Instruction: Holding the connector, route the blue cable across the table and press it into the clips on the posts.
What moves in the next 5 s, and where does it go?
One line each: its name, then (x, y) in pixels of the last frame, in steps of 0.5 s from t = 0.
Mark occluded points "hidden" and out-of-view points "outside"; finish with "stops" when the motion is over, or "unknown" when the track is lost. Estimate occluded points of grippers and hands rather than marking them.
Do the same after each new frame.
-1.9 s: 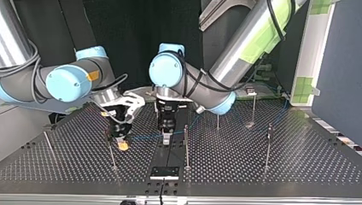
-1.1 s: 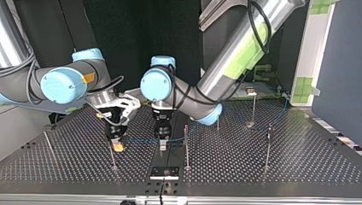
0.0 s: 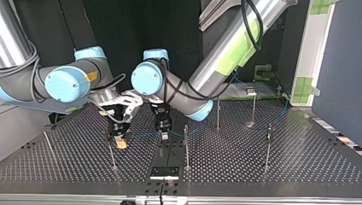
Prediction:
blue cable with connector: (218, 110) (219, 108) (219, 107) (218, 105) (219, 103) (217, 103) (212, 103) (212, 105) (210, 108) (210, 109) (210, 112)
robot's left gripper: (165, 138) (167, 130) (167, 124) (168, 116) (172, 103) (174, 94) (178, 85) (171, 95) (168, 102) (169, 105) (170, 114)
robot's right gripper: (125, 139) (130, 132) (130, 121) (131, 106) (128, 98) (131, 90) (134, 91) (135, 92) (134, 94) (132, 97) (128, 105)

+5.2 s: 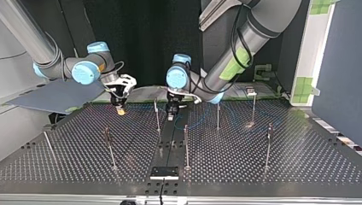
robot's left gripper: (171, 119) (171, 118) (170, 114) (170, 105) (162, 97) (147, 89) (139, 84) (146, 87) (143, 90) (139, 101) (143, 108)
robot's right gripper: (124, 108) (119, 111) (119, 111) (121, 108) (117, 109) (115, 110) (113, 108) stops

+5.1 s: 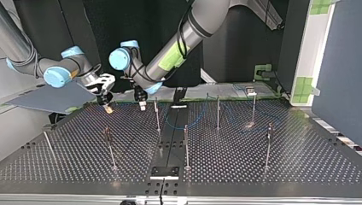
blue cable with connector: (205, 110) (205, 110) (204, 110) (202, 110) (200, 110) (195, 112) (193, 113) (191, 114) (191, 115) stops
robot's left gripper: (144, 107) (145, 107) (142, 107) (139, 108) (132, 109) (128, 109) (126, 112) (125, 121) (133, 129) (135, 130) (135, 140)
robot's right gripper: (112, 107) (112, 107) (112, 108) (105, 115) (99, 118) (88, 125) (83, 127) (78, 131) (78, 132) (81, 133) (78, 135)

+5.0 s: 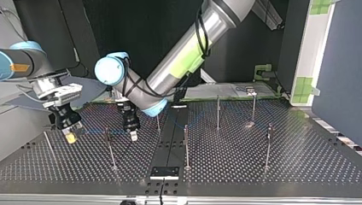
robot's left gripper: (135, 140) (137, 144) (135, 140) (131, 137) (125, 129) (122, 131) (130, 132) (143, 111) (140, 100) (138, 96) (150, 95)

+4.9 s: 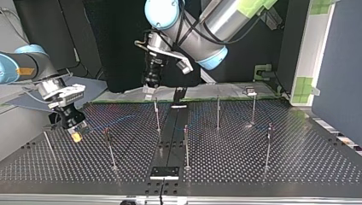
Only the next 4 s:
robot's left gripper: (147, 96) (160, 91) (167, 82) (177, 74) (184, 67) (190, 59) stops

